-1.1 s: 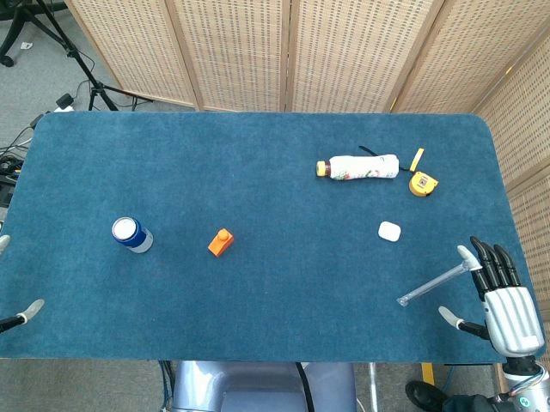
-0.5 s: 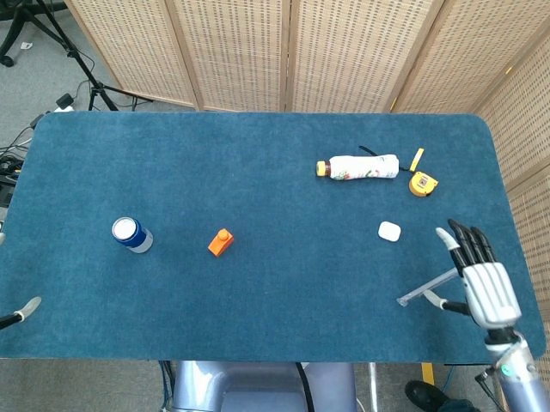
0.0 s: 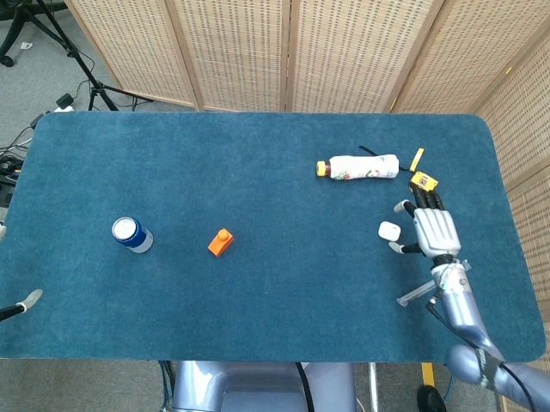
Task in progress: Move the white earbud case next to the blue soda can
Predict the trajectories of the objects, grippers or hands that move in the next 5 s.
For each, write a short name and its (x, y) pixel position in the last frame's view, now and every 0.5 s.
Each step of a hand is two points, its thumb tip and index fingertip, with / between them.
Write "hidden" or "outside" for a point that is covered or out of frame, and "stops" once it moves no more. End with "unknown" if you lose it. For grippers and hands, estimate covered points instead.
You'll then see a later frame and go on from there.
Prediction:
white earbud case: (389, 231) (389, 231) (389, 230) (371, 235) (332, 249) (272, 281) (273, 288) stops
left robot hand: (40, 291)/(4, 227) (42, 288)/(6, 224) (43, 285)/(7, 222) (45, 285)/(10, 221) (46, 284)/(10, 221) (40, 282)/(1, 221) (40, 284)/(4, 220) (68, 293)/(45, 228) (127, 305)/(127, 242) (204, 311)/(225, 255) (252, 302)/(279, 256)
right robot hand: (390, 244)/(396, 209) (385, 240)/(389, 209) (386, 241)/(391, 216) (370, 247)/(373, 224) (334, 261)/(332, 237) (278, 292)/(266, 267) (281, 301)/(256, 251) (358, 283)/(345, 224) (430, 284)/(441, 222) (443, 299)/(459, 236) (441, 300)/(455, 237)

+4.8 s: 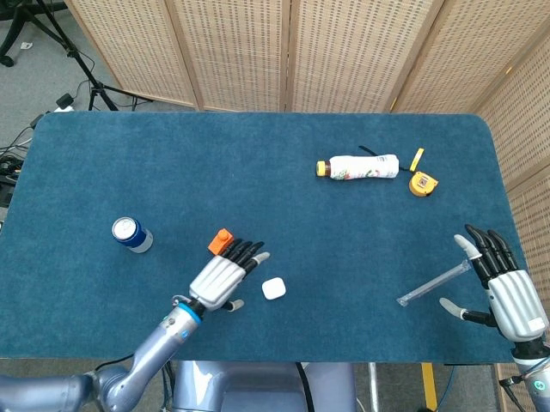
white earbud case: (273, 288) (273, 288) (273, 288) (278, 282) (279, 280) (278, 281) (275, 264) (206, 201) (147, 187) (123, 189) (125, 203)
left robot hand: (242, 302)/(268, 254) (266, 301)/(295, 258) (271, 301)/(296, 258) (270, 292)/(290, 249) (271, 288)/(287, 255) (269, 289)/(282, 266) (266, 273)/(277, 250) (197, 214)/(205, 188) (141, 199)/(145, 175) (118, 201)/(121, 179) (120, 214)/(124, 192)
right robot hand: (441, 300)/(455, 237) (441, 299)/(455, 236) (444, 297)/(459, 234) (447, 296)/(465, 232) (449, 295)/(469, 231) (449, 295)/(469, 232) (449, 296)/(467, 232) (445, 298)/(462, 234) (437, 300)/(449, 238) (431, 303)/(439, 242) (425, 306)/(430, 245)

